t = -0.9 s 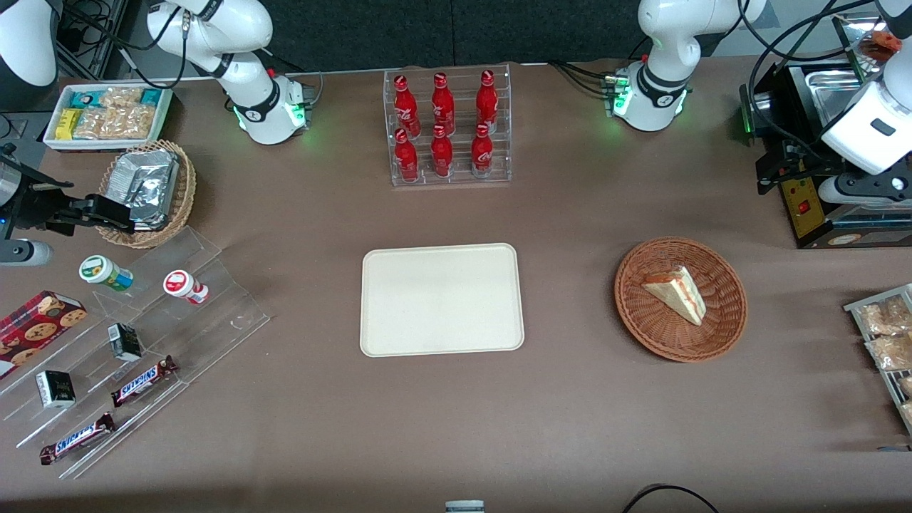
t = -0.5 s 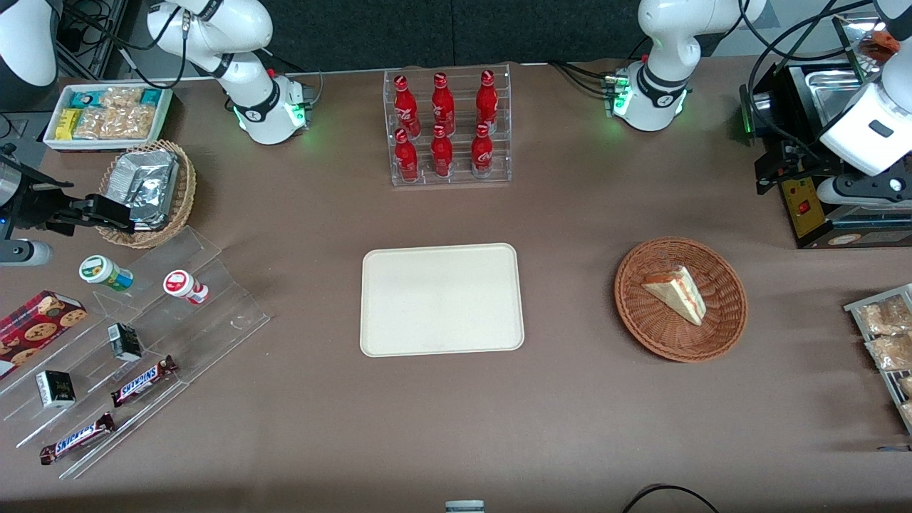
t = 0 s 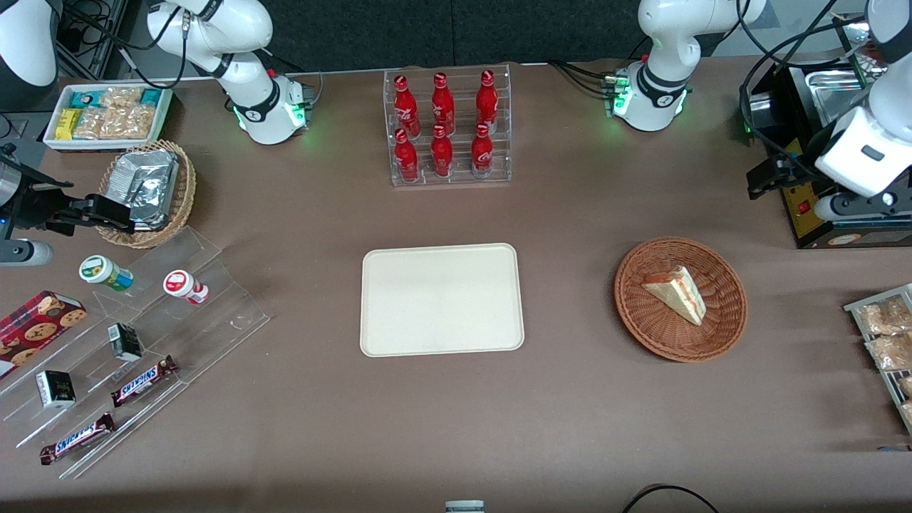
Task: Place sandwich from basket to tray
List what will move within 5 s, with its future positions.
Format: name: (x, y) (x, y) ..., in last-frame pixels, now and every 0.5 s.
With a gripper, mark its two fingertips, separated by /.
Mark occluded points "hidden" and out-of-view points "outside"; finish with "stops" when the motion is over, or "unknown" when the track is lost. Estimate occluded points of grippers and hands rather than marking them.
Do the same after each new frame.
triangular sandwich: (678, 294) (678, 294) (678, 294) (678, 294) (678, 294) (680, 297) (673, 303) (619, 298) (530, 288) (470, 290) (450, 294)
gripper: (752, 195)/(811, 190) (732, 230)/(782, 215) (692, 284)/(725, 257) (670, 288)/(698, 263) (661, 302)/(685, 276) (663, 301)/(678, 285) (677, 300)/(687, 290) (614, 289)/(621, 283) (518, 270)/(526, 267) (459, 272)/(466, 270) (446, 281)/(453, 281)

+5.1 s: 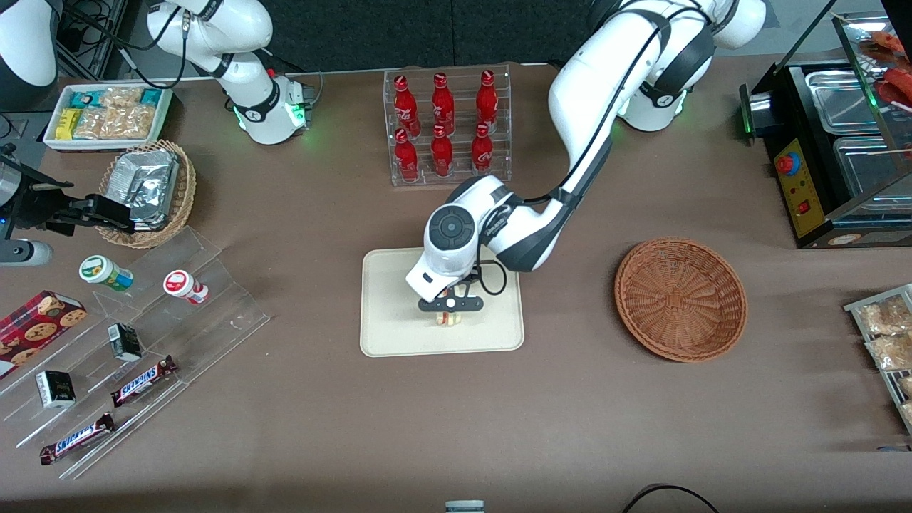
gripper: (446, 285)/(453, 284) (445, 288)/(452, 288) (435, 290)/(461, 289) (482, 276)/(526, 274) (595, 258)/(640, 262) (687, 229)/(736, 233) (715, 195)/(769, 197) (727, 180)/(785, 182) (728, 181)/(787, 183) (734, 187)/(793, 188) (739, 185)/(799, 187)

